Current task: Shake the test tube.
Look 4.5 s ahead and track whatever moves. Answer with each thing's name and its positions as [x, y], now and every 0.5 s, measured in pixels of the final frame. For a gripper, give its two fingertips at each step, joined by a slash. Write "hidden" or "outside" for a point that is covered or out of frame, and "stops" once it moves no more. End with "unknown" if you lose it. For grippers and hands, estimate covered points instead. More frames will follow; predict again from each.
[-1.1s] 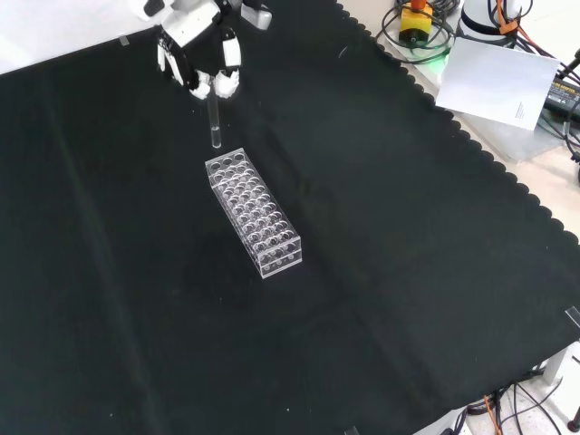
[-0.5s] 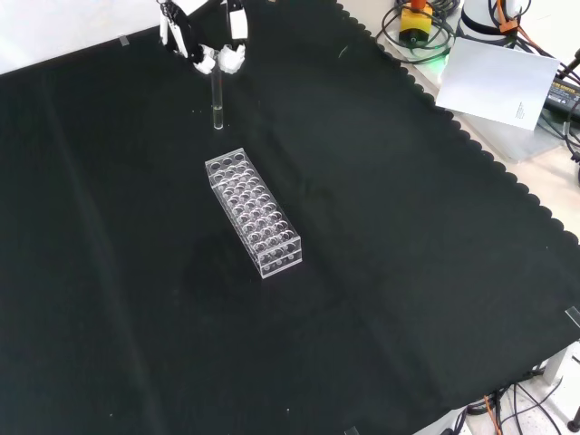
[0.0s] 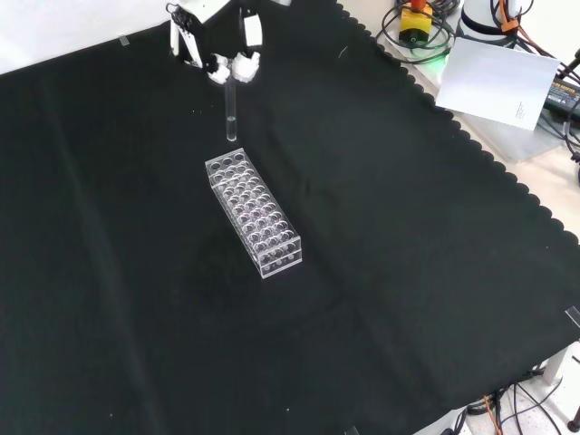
clear test tube: [230, 101] [240, 110] [227, 86] [207, 42] [210, 62] [221, 100] [227, 118] [217, 100] [205, 75] [201, 66]
robot gripper: [223, 73]/[238, 71] [234, 82]/[249, 79] [219, 60]/[234, 58] [198, 19]/[213, 18] [202, 36]/[217, 36] [214, 74]/[229, 72] [220, 93]/[235, 90] [210, 75]/[225, 73] [197, 50]/[212, 49] [193, 42]/[208, 41]

